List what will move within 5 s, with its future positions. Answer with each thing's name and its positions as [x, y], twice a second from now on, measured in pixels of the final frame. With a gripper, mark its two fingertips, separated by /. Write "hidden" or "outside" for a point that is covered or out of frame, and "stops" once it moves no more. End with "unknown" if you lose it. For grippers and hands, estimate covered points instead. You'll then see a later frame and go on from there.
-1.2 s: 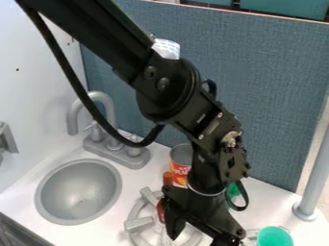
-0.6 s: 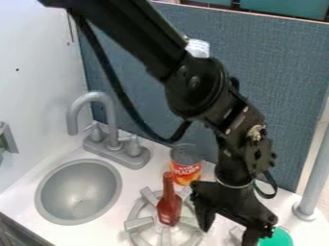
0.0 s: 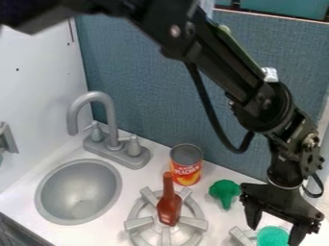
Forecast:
green cup: [274, 242] [274, 242] [274, 242] [270, 244] [254, 241] [202, 239] [188, 244] hidden hidden hidden hidden
black robot gripper: [252, 229]/[293, 244] [245, 233]/[282, 244] [235, 242]/[271, 244] [239, 244]/[261, 244] [229, 240]/[243, 241] [179, 239]/[193, 237] [164, 244]/[177, 244] outside outside outside [160, 181]/[198, 200]

